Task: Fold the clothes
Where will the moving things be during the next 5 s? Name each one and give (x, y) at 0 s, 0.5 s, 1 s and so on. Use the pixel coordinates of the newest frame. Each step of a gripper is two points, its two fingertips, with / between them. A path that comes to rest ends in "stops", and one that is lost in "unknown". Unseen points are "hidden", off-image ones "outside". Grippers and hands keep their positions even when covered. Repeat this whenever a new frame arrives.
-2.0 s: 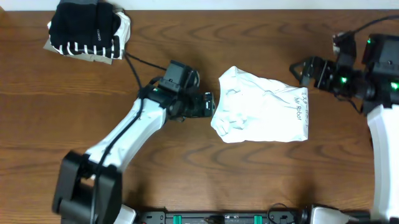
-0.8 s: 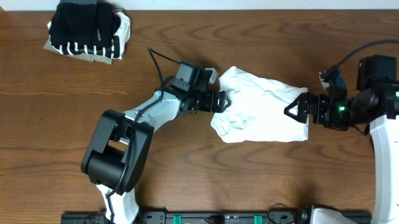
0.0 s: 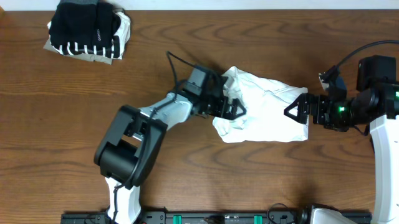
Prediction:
white printed T-shirt: (261, 109) (261, 109) (262, 109) (264, 108) (265, 109) (239, 106) (216, 104) (226, 108) (231, 111) (229, 109) (227, 109)
robot's left gripper: (228, 109)/(247, 113) (234, 109)/(253, 114) (235, 106)/(245, 108) (240, 105)/(252, 107) (244, 108)/(246, 108) (212, 103)/(213, 103) (195, 96)/(196, 96) (210, 102)/(211, 102) (215, 108)/(215, 109) (219, 99)/(220, 99) (231, 100)/(234, 100)
robot's right gripper: (286, 111)/(312, 117) (286, 111)/(312, 118) (285, 112)/(312, 119) (284, 116)/(310, 122) (281, 122)/(306, 129) (281, 120)/(307, 126) (282, 111)/(307, 117) (254, 103)/(273, 106) (241, 107)/(246, 109) (236, 108)/(240, 110) (229, 110)/(233, 112)

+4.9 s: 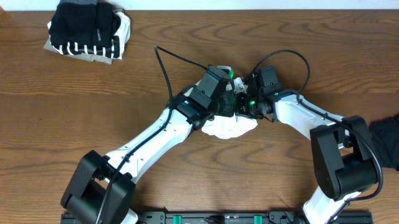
robot's left gripper: (230, 99)/(233, 99) (231, 104)/(233, 104) (232, 103)/(237, 103) (230, 101)/(241, 102) (232, 105)/(249, 106) (231, 108)/(247, 109) (224, 107)/(244, 109) (231, 106)/(251, 110) (232, 102)/(252, 106) (234, 100)/(255, 105) (240, 95)/(261, 99)
robot's right gripper: (229, 110)/(234, 111) (228, 111)/(234, 113) (244, 110)/(253, 112) (264, 98)/(273, 100) (262, 103)/(270, 105) (264, 103)/(270, 104) (259, 106)/(264, 108) (253, 107)/(259, 108) stops

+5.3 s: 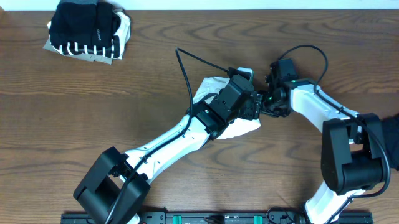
white printed T-shirt: (226, 107) (234, 104) (236, 101) (234, 100) (234, 101) (234, 101) (240, 102) (248, 103) stops
robot's left gripper: (240, 95)/(261, 99) (245, 89)/(266, 93) (248, 89)/(269, 92) (247, 90)/(267, 93) (246, 90)/(267, 92) (243, 97)/(264, 100) (249, 84)/(272, 87) (247, 81)/(271, 85) (185, 66)/(208, 60) (154, 82)/(175, 70) (150, 89)/(170, 77)
robot's right gripper: (257, 109)/(263, 110) (268, 109)/(274, 112) (261, 111)/(267, 114) (263, 116)/(268, 118) (287, 112)/(295, 117) (287, 112)/(295, 117) (287, 111)/(296, 116) (284, 106)/(293, 111) (285, 96)/(296, 98) (236, 110)/(249, 102) (230, 122)/(240, 113)

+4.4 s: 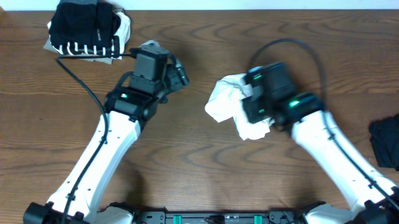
white printed T-shirt: (247, 103) (247, 103) (247, 103) (247, 103) (247, 103) (247, 103) (247, 103) (248, 103) (251, 100) (254, 99) (260, 97)
robot's left gripper: (159, 79)/(181, 68) (150, 88)/(171, 76) (148, 93)/(171, 79) (140, 98)/(166, 81) (125, 100)/(149, 81) (124, 102)/(148, 82) (124, 102)/(148, 82) (124, 102)/(148, 82) (124, 104)/(148, 84) (134, 108)/(160, 91) (145, 109)/(172, 94)
robot's right gripper: (241, 107)/(255, 101) (231, 120)/(241, 110) (230, 121)/(238, 112) (233, 118)/(240, 109) (228, 115)/(234, 106) (226, 117)/(230, 107) (223, 123)/(225, 113) (228, 125)/(231, 114) (238, 100)/(241, 96) (246, 82)/(247, 81) (275, 75)/(275, 74)

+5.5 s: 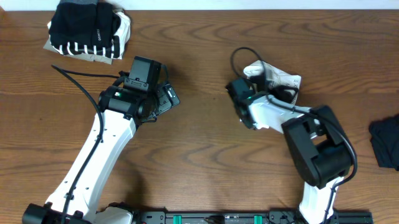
robot's left gripper: (144, 112)/(171, 97) (144, 113)/(171, 98) (144, 112)/(171, 98) (147, 104)/(176, 95) (170, 99)/(201, 97) (162, 107)/(190, 100) (161, 109)/(189, 102) stops
robot's right gripper: (293, 96)/(299, 93) (316, 97)/(331, 103) (313, 103)/(327, 111) (303, 112)/(319, 120) (294, 114)/(308, 120) (272, 110)/(279, 112) (261, 111)/(268, 113) (280, 118)/(286, 119) (277, 85)/(292, 86) (262, 86)/(277, 81) (269, 87)/(278, 83)

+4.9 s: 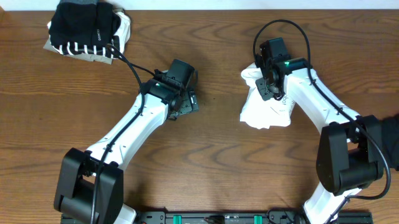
white printed T-shirt: (269, 96) (270, 96) (281, 102) (293, 119) (295, 123) stops
robot's right gripper: (266, 90)/(279, 85) (278, 83)/(278, 83) (296, 87)/(296, 87) (310, 111)/(312, 111) (313, 124)/(316, 125) (287, 87)/(315, 93) (284, 87)/(309, 93) (298, 97)/(301, 98) (313, 104)/(313, 104) (300, 91)/(316, 97) (280, 93)/(297, 95)

